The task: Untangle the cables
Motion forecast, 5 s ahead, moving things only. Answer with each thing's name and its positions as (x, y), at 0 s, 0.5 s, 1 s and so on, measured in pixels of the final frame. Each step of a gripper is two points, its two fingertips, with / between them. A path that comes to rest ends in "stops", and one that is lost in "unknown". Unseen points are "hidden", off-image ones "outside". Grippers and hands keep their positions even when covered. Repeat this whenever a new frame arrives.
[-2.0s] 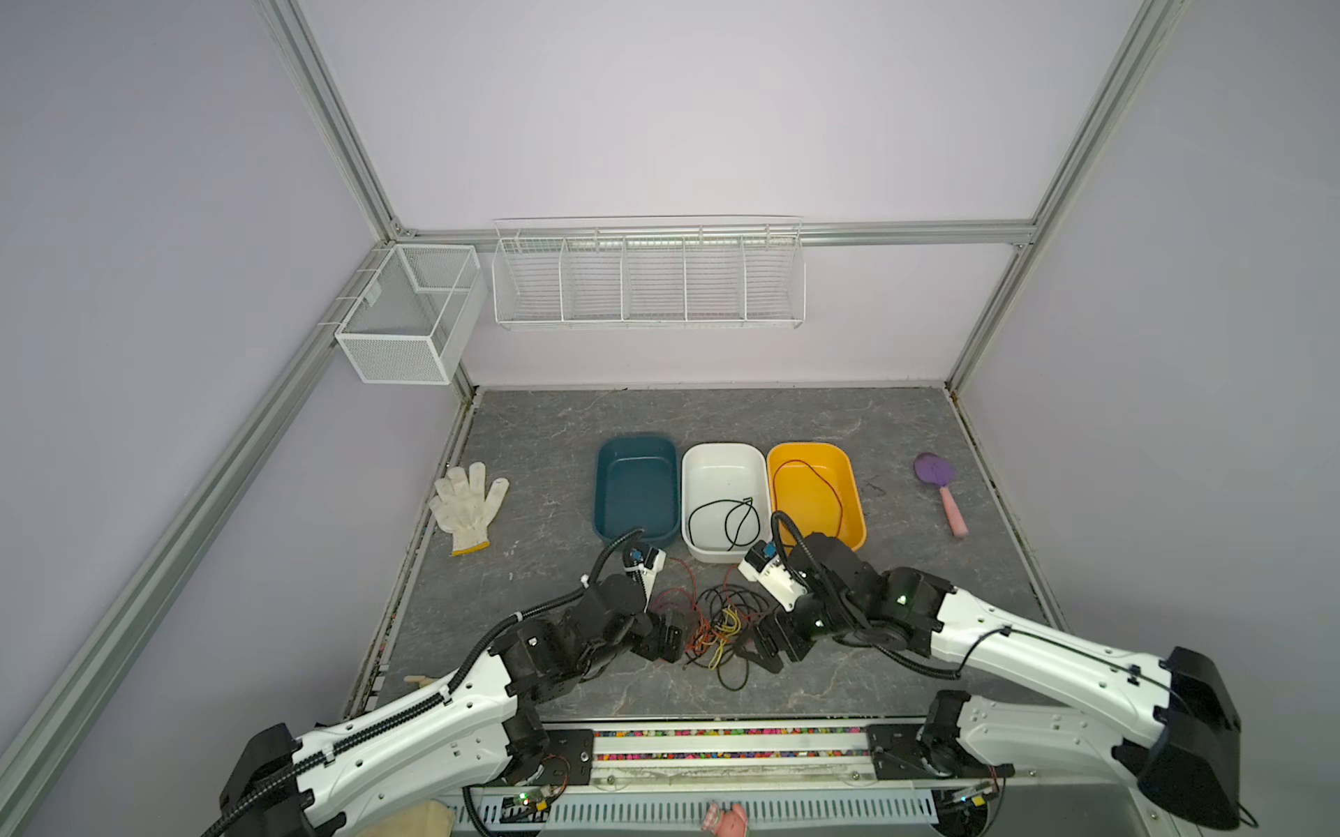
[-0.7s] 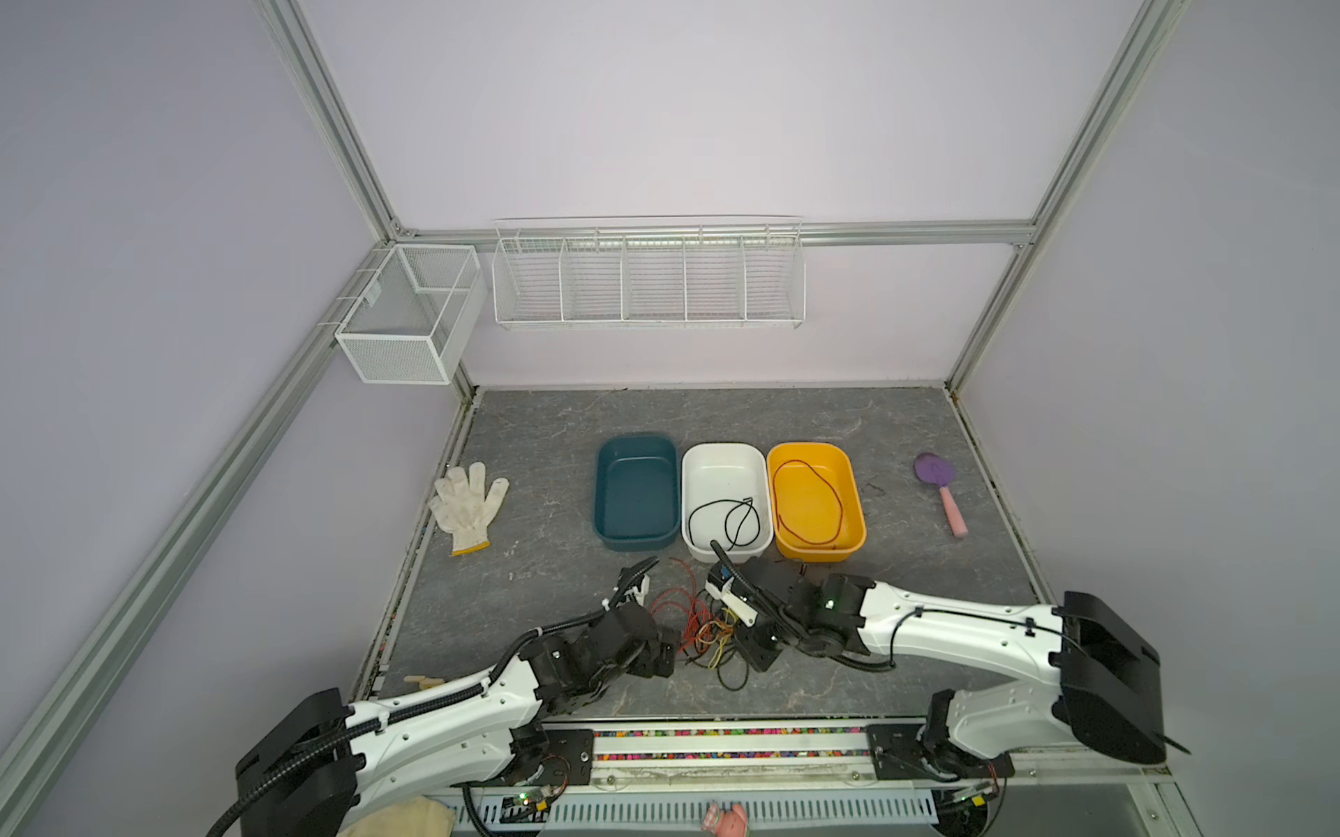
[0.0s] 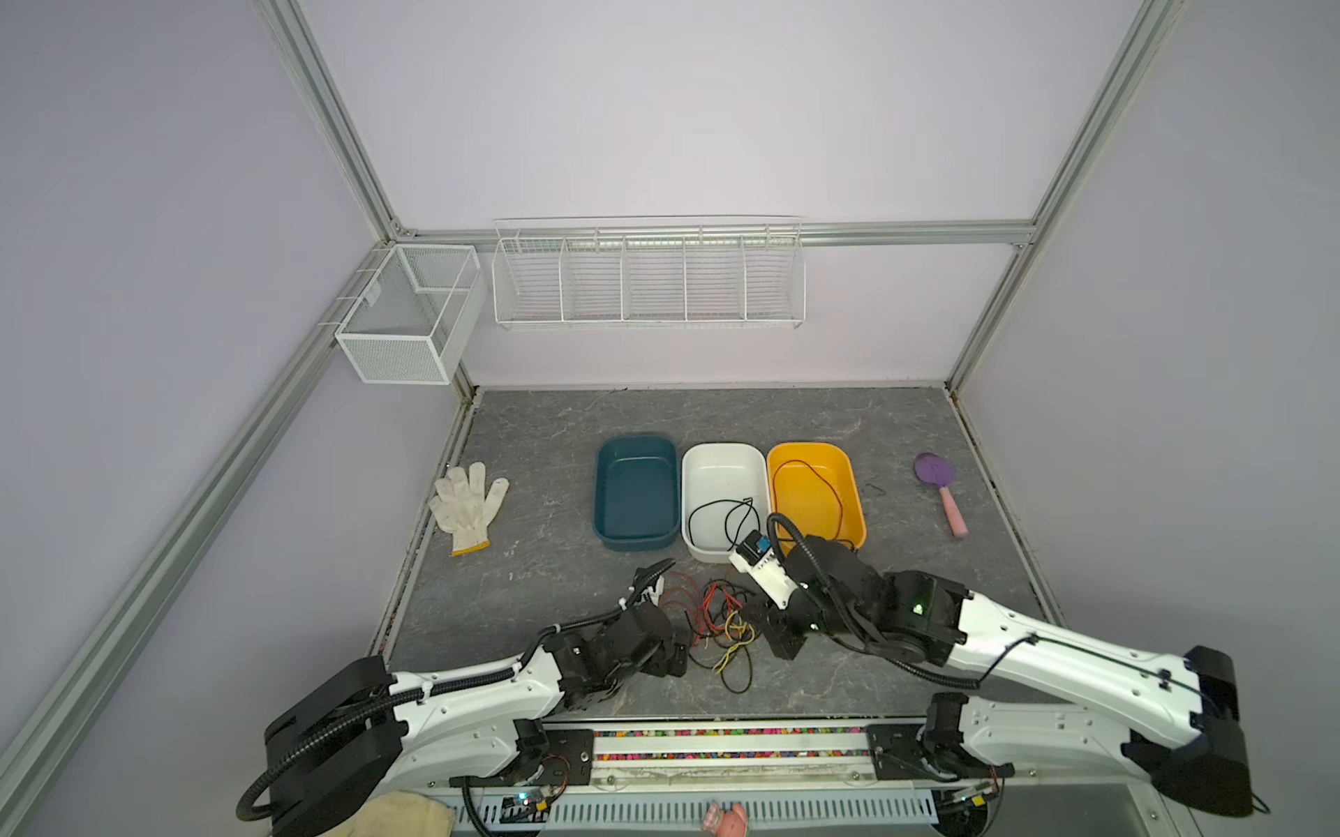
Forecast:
red cable: (718, 607) (724, 596) (741, 565) (769, 530) (804, 510) (823, 498) (820, 498) (809, 501) (804, 504) stops
left gripper: (683, 674)/(687, 651) (691, 670)/(695, 647) (685, 668)/(689, 645) (671, 666)/(675, 641) (663, 668)/(673, 617) stops
right gripper: (747, 609)/(752, 603) (752, 598)/(754, 592) (775, 579)/(777, 573) (806, 550)/(808, 544) (827, 525)/(829, 519) (844, 504)/(846, 498) (837, 498)/(839, 492) (822, 500)/(825, 493) (815, 504)/(817, 498) (812, 510)/(814, 504) (809, 517)/(813, 507)

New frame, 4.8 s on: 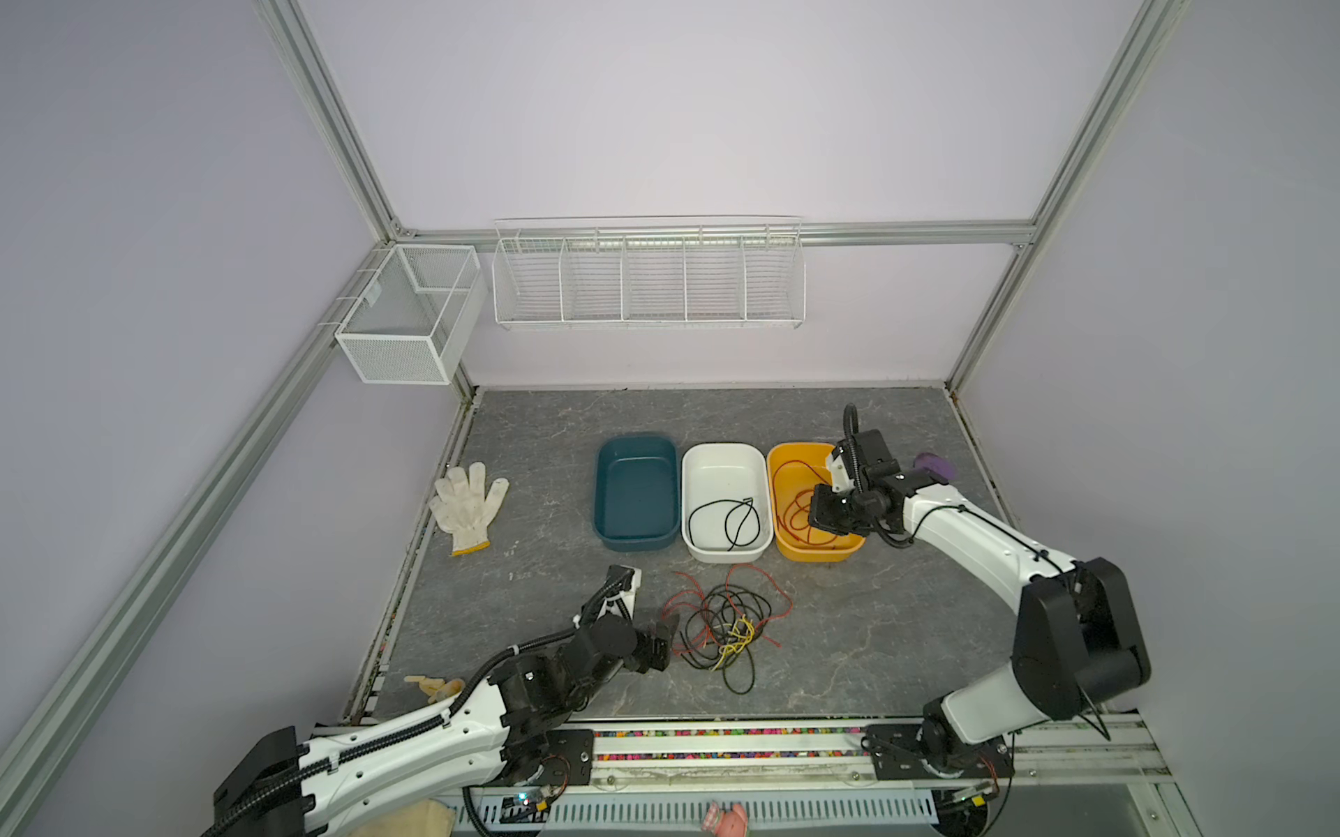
left gripper: (664, 668)/(674, 617) (664, 668)/(674, 617) (665, 671)/(674, 622) (673, 667)/(683, 624) (684, 665)/(694, 624) (688, 667)/(699, 628) (687, 665)/(697, 633) (691, 661)/(697, 639) (695, 655)/(697, 647) (686, 648)/(688, 640) (676, 622)/(678, 614)
right gripper: (810, 515)/(812, 508) (805, 522)/(814, 503) (807, 521)/(821, 494) (813, 521)/(826, 493) (812, 526)/(819, 501) (807, 534)/(805, 509) (806, 536)/(802, 511) (806, 536)/(802, 511) (806, 536)/(802, 511) (803, 543)/(795, 516) (792, 559)/(776, 529)

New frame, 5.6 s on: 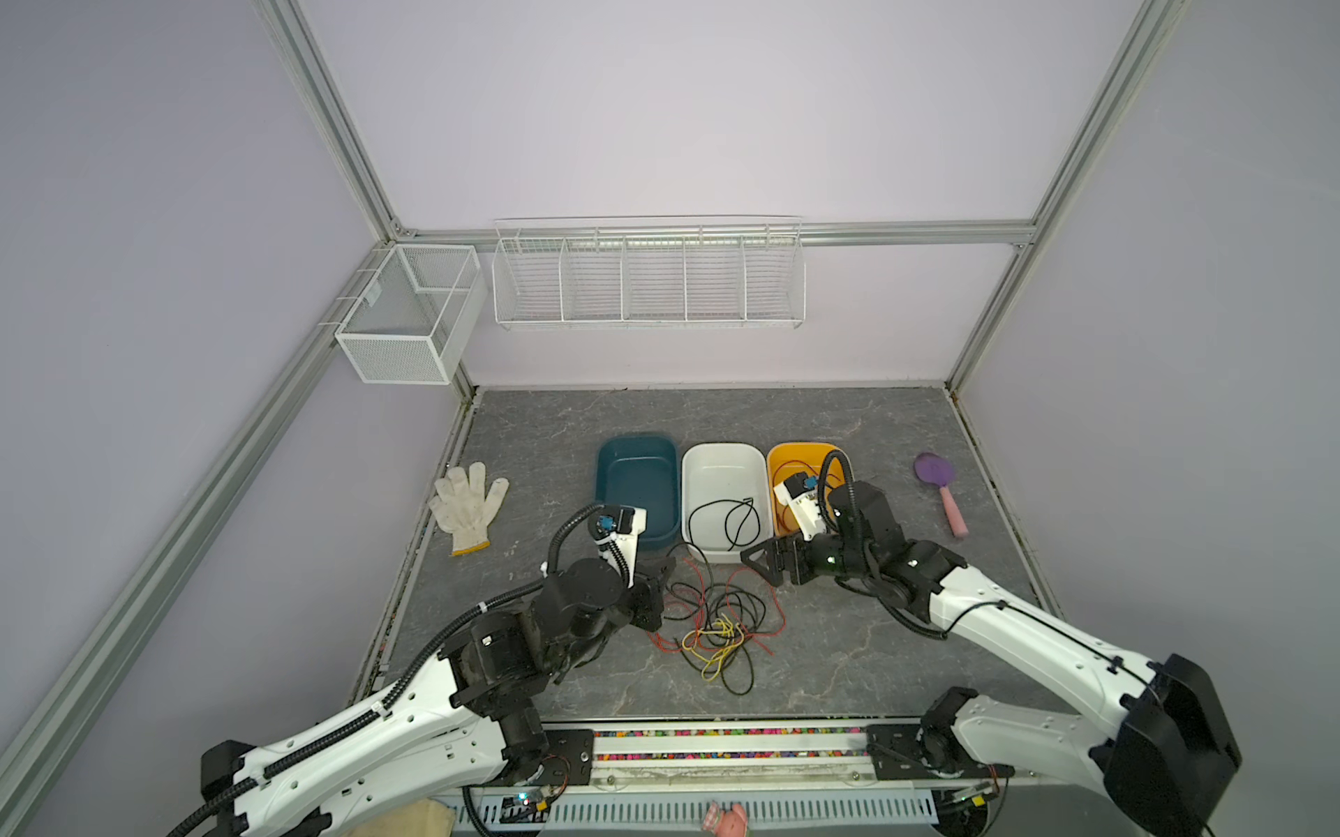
black cable: (691, 582) (680, 546) (676, 525) (707, 499) (717, 492) (724, 507) (726, 518) stops
left gripper: (670, 571)/(672, 565) (649, 546)/(647, 540) (645, 513)/(643, 506) (691, 482)/(689, 476) (709, 473)/(707, 467) (727, 482)/(725, 476) (738, 497)/(736, 491) (737, 514)/(735, 507) (729, 523)/(742, 503) (713, 524)/(729, 500) (679, 548)/(698, 520)

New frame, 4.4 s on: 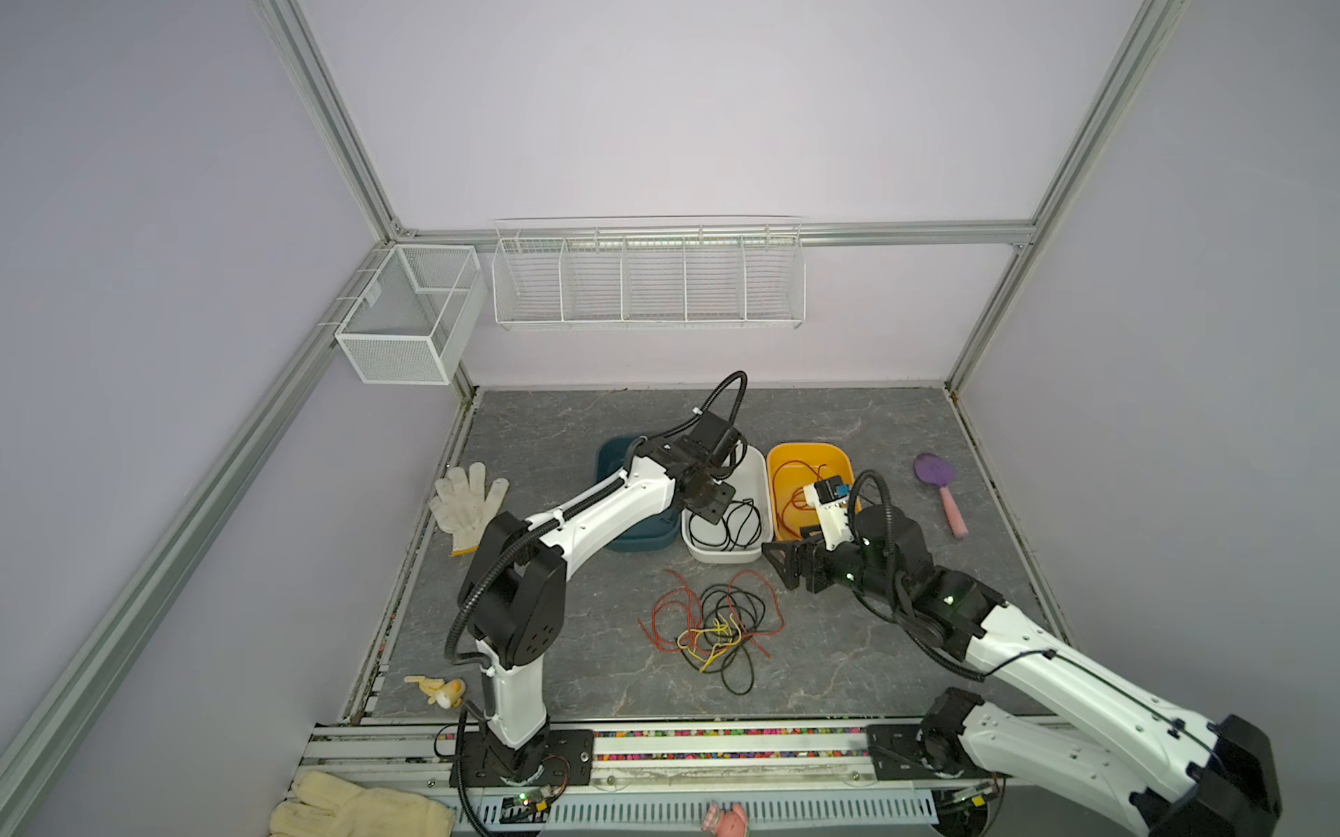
left gripper: (718, 521)/(733, 498) (683, 540)/(701, 513) (653, 599)/(673, 570) (640, 628)/(659, 598) (632, 643)/(660, 605) (629, 657)/(661, 614) (628, 661)/(662, 617) stops
right gripper: (787, 586)/(762, 546) (781, 590)/(756, 552) (779, 597)/(752, 561) (782, 600)/(755, 565) (770, 618)/(742, 587) (748, 655)/(726, 624) (726, 673)/(711, 645) (710, 681)/(701, 657) (712, 678)/(704, 662) (714, 673)/(710, 664) (712, 656)/(708, 647)

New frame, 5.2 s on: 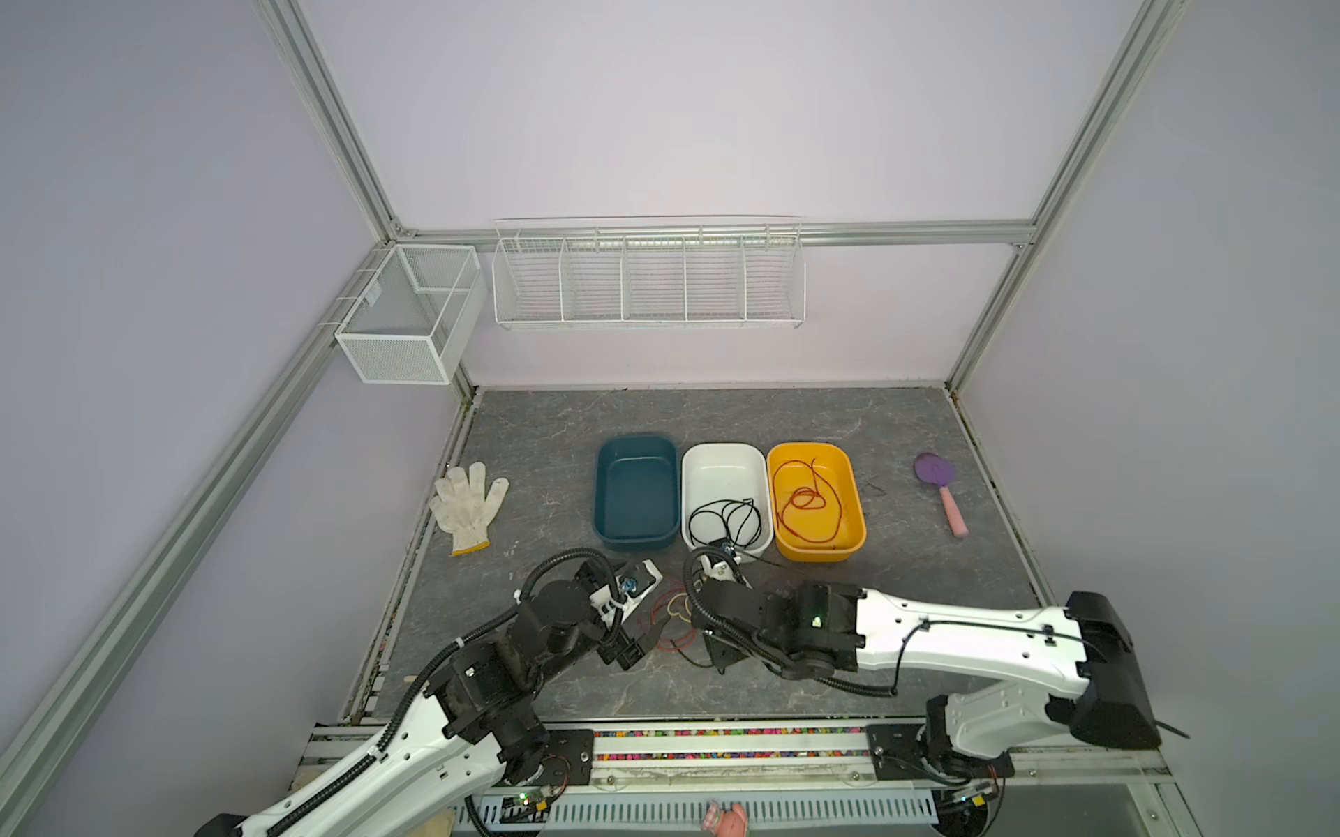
yellow cable: (703, 619) (707, 611) (710, 602) (713, 598) (714, 598) (715, 601) (716, 609) (733, 607) (758, 603) (819, 598) (791, 575)
red cable: (691, 601) (688, 597) (686, 594) (685, 592) (686, 591) (686, 592) (689, 598) (680, 598) (670, 607) (660, 611) (670, 615)
black cable: (714, 619) (710, 614) (707, 609) (705, 608) (703, 608) (701, 611) (701, 621) stops
yellow cable: (693, 609) (694, 600) (695, 591) (697, 588) (698, 588) (697, 592) (697, 601) (674, 601) (657, 590) (634, 582) (664, 596)
left gripper: (628, 668)/(666, 617) (652, 646)/(668, 605) (675, 624)/(669, 593) (684, 610)/(675, 591) (680, 604)/(677, 596) (675, 605)/(673, 599) (672, 611)/(670, 605) (647, 605)/(645, 598) (622, 590)/(620, 584) (603, 586)/(601, 580) (632, 592)/(630, 586)
right gripper: (712, 647)/(708, 638) (718, 636)/(716, 629) (724, 626)/(725, 619) (727, 622)/(729, 616) (729, 624)/(731, 617) (729, 627)/(731, 620) (729, 634)/(731, 628) (764, 630)/(766, 624) (804, 619)/(806, 613) (856, 632)/(858, 626) (833, 607)/(835, 601)

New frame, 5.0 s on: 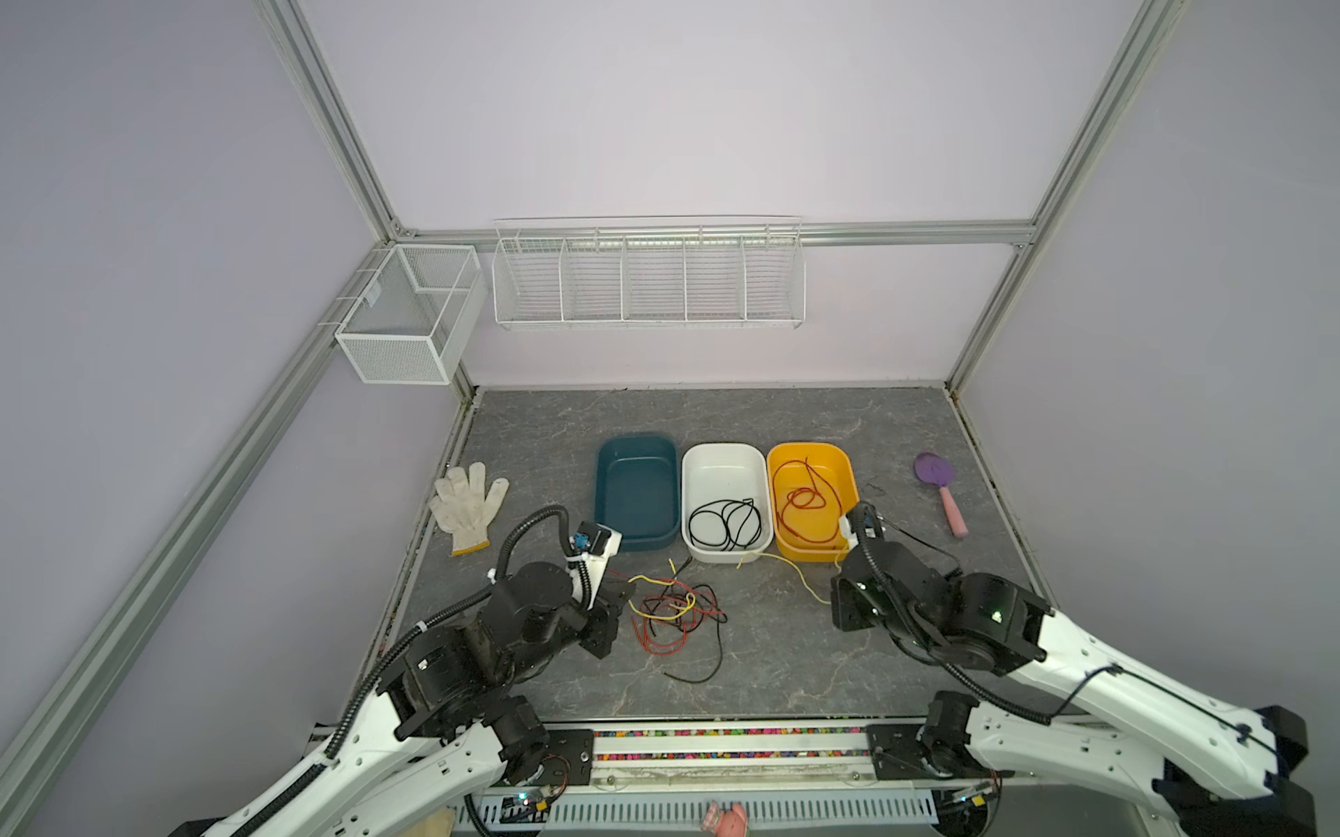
yellow cable: (791, 575) (728, 523) (661, 498) (639, 492) (639, 498) stops
yellow cable: (664, 596) (676, 609) (683, 613) stops
left gripper: (632, 592)/(630, 586) (645, 606)/(643, 599) (654, 608)/(652, 601) stops
right gripper: (833, 607)/(835, 601) (765, 537)/(767, 531) (694, 492)/(695, 486) (661, 486)/(664, 480) (656, 493)/(658, 486) (651, 498)/(653, 492) (653, 504)/(650, 491) (653, 508)/(642, 485) (660, 500)/(647, 472) (725, 556)/(701, 528) (739, 588)/(713, 566)

